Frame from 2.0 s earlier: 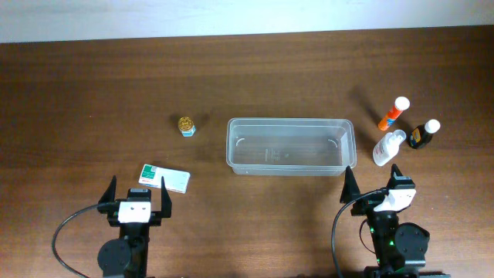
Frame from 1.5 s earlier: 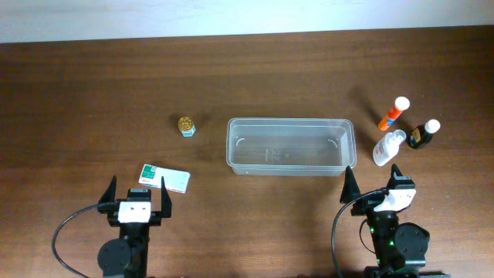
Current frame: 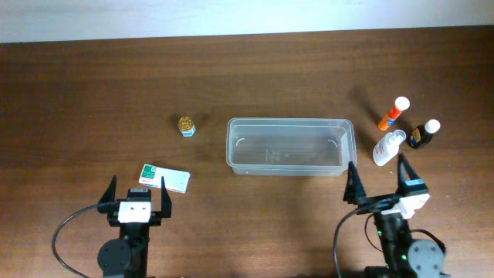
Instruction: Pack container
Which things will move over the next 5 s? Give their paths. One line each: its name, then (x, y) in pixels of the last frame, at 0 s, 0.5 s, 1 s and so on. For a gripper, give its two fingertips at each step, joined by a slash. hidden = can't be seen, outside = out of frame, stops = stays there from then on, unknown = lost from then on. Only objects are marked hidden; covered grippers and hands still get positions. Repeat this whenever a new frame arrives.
white plastic bottle: (388, 148) (388, 148) (388, 148) (388, 148) (388, 148) (388, 148) (388, 148) (388, 148) (388, 148) (388, 146) (389, 137)
robot's right gripper: (353, 162)/(395, 155) (403, 135)/(462, 138) (387, 117)/(437, 115) (375, 128)/(412, 129) (372, 132)/(403, 133) (375, 133)/(406, 134) (376, 138)/(401, 139) (376, 141)/(397, 142) (384, 142)/(398, 142) (387, 142)/(395, 142) (388, 148)/(393, 148)

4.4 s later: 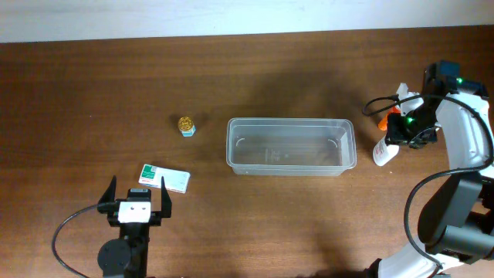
white plastic bottle: (388, 148) (389, 139) (390, 130) (378, 123) (347, 120) (339, 128) (337, 135) (333, 142) stops
robot's right gripper: (386, 142)/(395, 142) (388, 146)/(393, 146) (393, 134)/(398, 134) (380, 115)/(386, 116) (344, 111)/(350, 111) (339, 118)/(345, 118) (336, 127)/(341, 127) (332, 132)/(337, 132) (330, 130)/(338, 130) (328, 133)/(344, 133) (353, 94)/(395, 95)

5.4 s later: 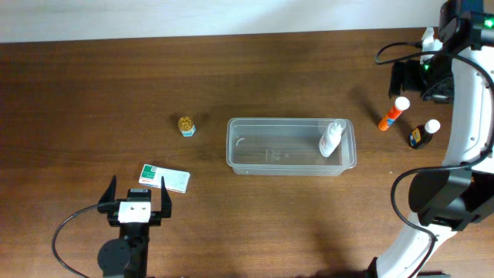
orange tube with white cap: (394, 114) (394, 114) (394, 114) (394, 114) (394, 114) (394, 117) (393, 121) (398, 94) (343, 98) (324, 118) (317, 124)
robot's right gripper: (390, 94)/(429, 100) (385, 96)/(412, 100) (382, 101)/(405, 104) (389, 105)/(410, 109) (394, 106)/(404, 108) (396, 107)/(401, 108) (395, 110)/(401, 111) (403, 87)/(411, 89) (345, 96)/(353, 95) (323, 117)/(330, 115) (316, 118)/(323, 117)

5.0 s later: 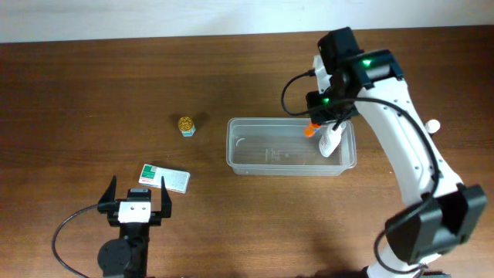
orange tube with white cap: (317, 124) (316, 132) stops
robot's right gripper: (316, 118)/(323, 117) (313, 126)/(320, 125) (316, 126)/(323, 125) (313, 124)/(320, 123) (313, 127)/(320, 125) (312, 127)/(321, 125) (308, 126)/(323, 124) (308, 98)/(328, 94) (414, 64)/(446, 67) (431, 111)/(470, 119) (420, 117)/(459, 122)

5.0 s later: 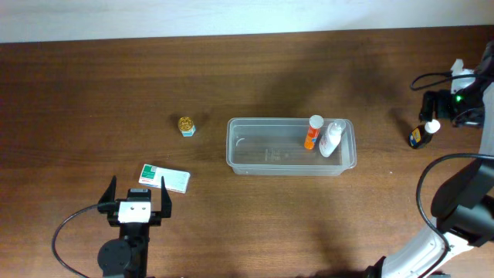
dark bottle with white cap: (423, 134) (423, 134) (423, 134) (425, 134) (424, 120) (417, 81) (350, 80) (327, 100) (303, 119) (290, 133) (293, 139)
robot's right gripper: (420, 117)/(459, 122) (408, 130)/(438, 134) (419, 134)/(434, 137) (422, 134)/(428, 135) (426, 116)/(433, 119) (418, 74)/(425, 76) (325, 97)/(334, 96) (289, 127)/(297, 125) (287, 134)/(296, 132) (284, 133)/(292, 131) (289, 142)/(297, 139)

